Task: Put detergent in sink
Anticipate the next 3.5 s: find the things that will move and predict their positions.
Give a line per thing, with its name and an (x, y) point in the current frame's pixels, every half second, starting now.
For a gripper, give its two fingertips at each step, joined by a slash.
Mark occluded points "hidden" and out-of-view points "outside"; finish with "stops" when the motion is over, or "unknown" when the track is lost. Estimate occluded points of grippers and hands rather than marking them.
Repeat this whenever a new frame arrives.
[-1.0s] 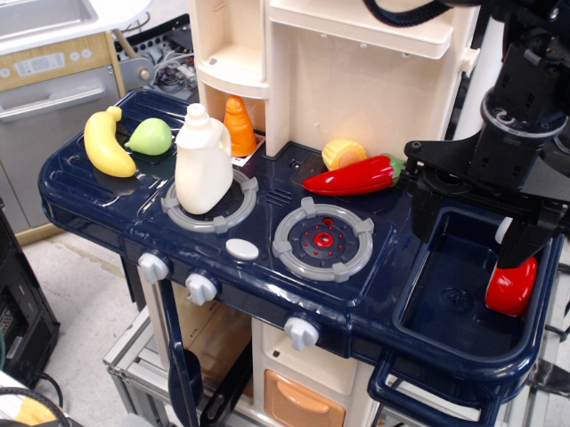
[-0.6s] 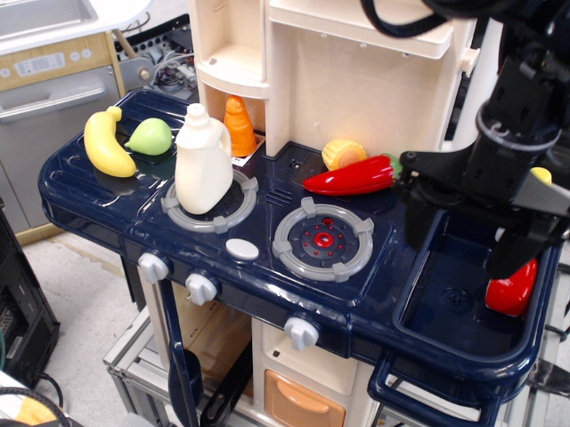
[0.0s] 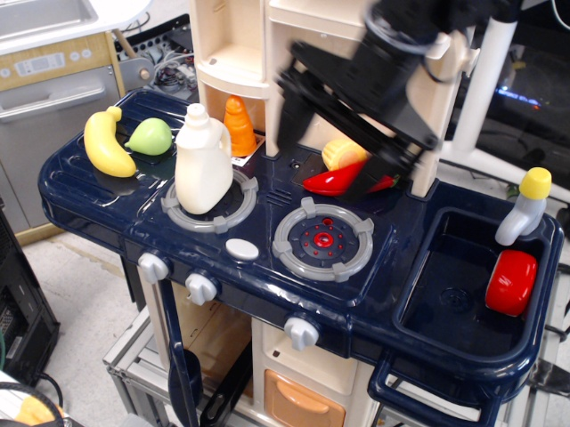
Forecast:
white detergent bottle: (203, 162) (203, 162) (203, 162) (203, 162) (205, 161) (247, 169) (356, 185) (423, 208)
black robot gripper: (283, 149)/(349, 197) (201, 99)/(249, 151) (167, 94)/(209, 140) (173, 112)/(213, 155) (183, 132)/(222, 172) (226, 158)/(261, 181) (331, 176)/(385, 192) (398, 205)/(454, 216)

